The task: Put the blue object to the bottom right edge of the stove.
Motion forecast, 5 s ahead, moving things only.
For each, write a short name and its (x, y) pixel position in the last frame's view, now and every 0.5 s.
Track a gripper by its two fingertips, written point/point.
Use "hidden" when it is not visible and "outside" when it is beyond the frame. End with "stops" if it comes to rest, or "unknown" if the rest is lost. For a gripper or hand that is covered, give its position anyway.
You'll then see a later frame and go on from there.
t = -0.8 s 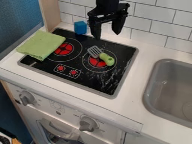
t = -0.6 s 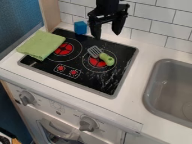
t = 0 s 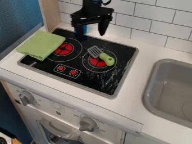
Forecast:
blue cube: (80, 28) (80, 28) (80, 28) (78, 27) (75, 26) (74, 24) (71, 16) (83, 42) (93, 75) (98, 79) (102, 80)
black robot gripper: (80, 39)/(102, 36) (72, 34)/(91, 34) (67, 30)/(85, 33) (66, 30)/(84, 32) (68, 31)/(80, 33) (67, 30)/(80, 31) (63, 22)/(78, 24) (74, 49)/(90, 52) (84, 81)/(100, 87) (87, 84)/(106, 91) (89, 86)/(112, 94)

